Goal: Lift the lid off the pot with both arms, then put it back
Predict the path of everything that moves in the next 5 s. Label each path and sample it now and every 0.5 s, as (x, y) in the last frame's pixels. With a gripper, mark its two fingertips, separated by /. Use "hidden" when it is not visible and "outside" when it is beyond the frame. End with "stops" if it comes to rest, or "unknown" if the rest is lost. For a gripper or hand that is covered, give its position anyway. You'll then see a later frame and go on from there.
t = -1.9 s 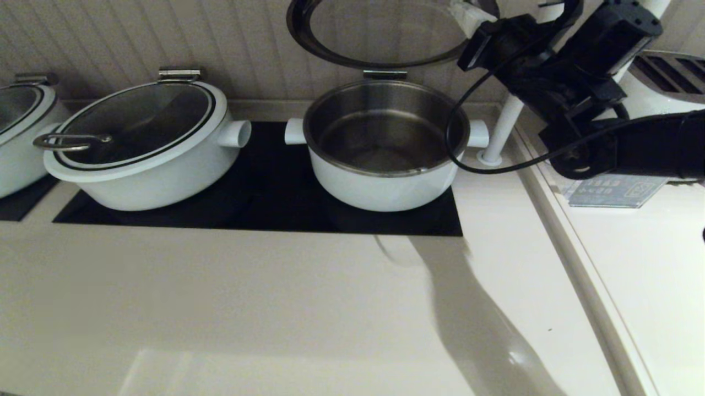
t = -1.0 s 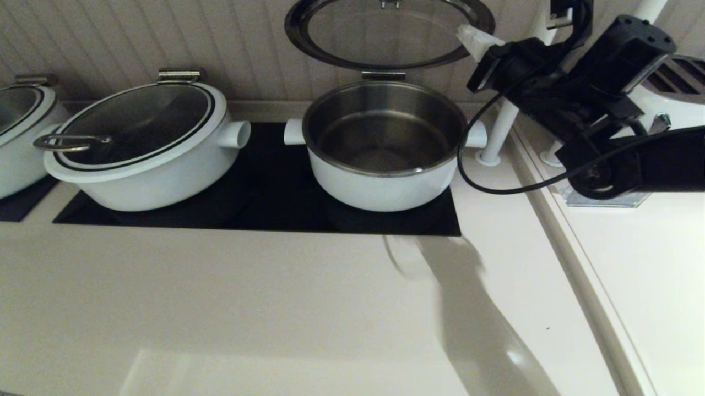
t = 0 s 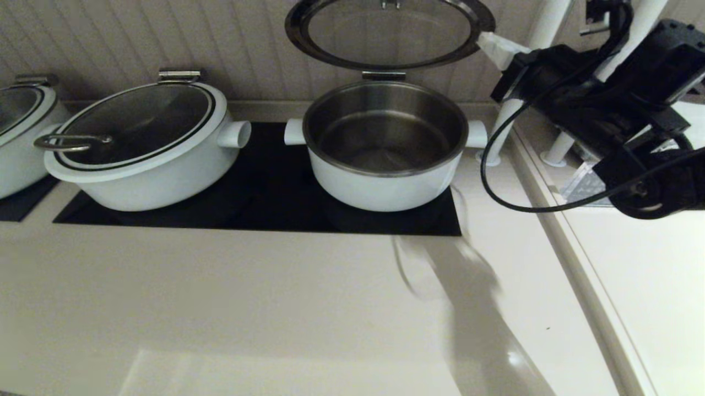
white-rimmed glass pot lid: (390, 23) (390, 23) (390, 23) (390, 23) (390, 24) (389, 26) (389, 33) (389, 40) (389, 45) (388, 56) (387, 69)
robot's right gripper: (478, 31)/(480, 31) (513, 6)/(515, 5) outside outside outside outside (480, 1)/(482, 0) (481, 6)/(483, 5) (480, 18)/(482, 18) (478, 32)/(479, 32) (476, 51)/(477, 50)

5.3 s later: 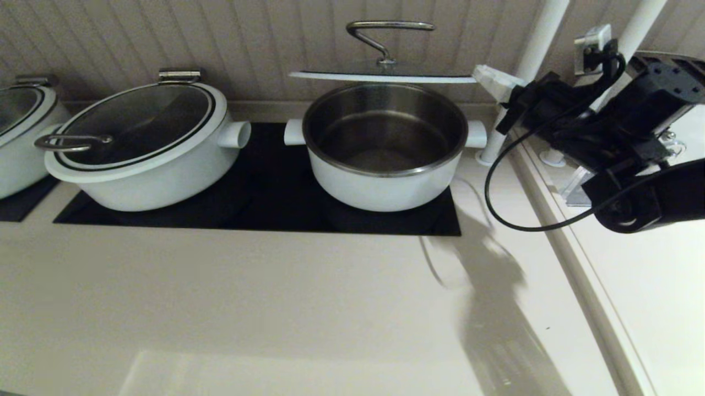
white-rimmed glass pot lid: (387, 76) (387, 86) (386, 96) (385, 106) (384, 115) (383, 125) stops
robot's right gripper: (473, 65)/(474, 64) (468, 80)/(470, 79) (461, 95)/(462, 93) (456, 115)/(457, 114) (452, 131)/(453, 130) (444, 145)/(445, 144) (441, 153)/(442, 152) (442, 153)/(443, 151) (457, 131)/(458, 130) (504, 80)/(505, 79) (583, 52)/(585, 51)

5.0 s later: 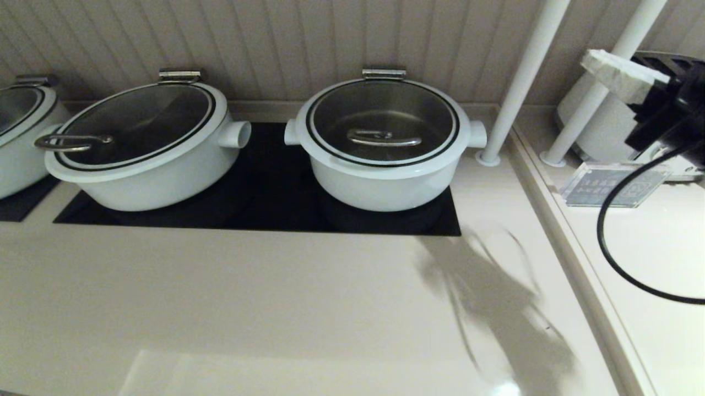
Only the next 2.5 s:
robot's right gripper: (583, 52)/(585, 51) (617, 208)/(618, 207) (679, 343)/(682, 343) outside outside outside

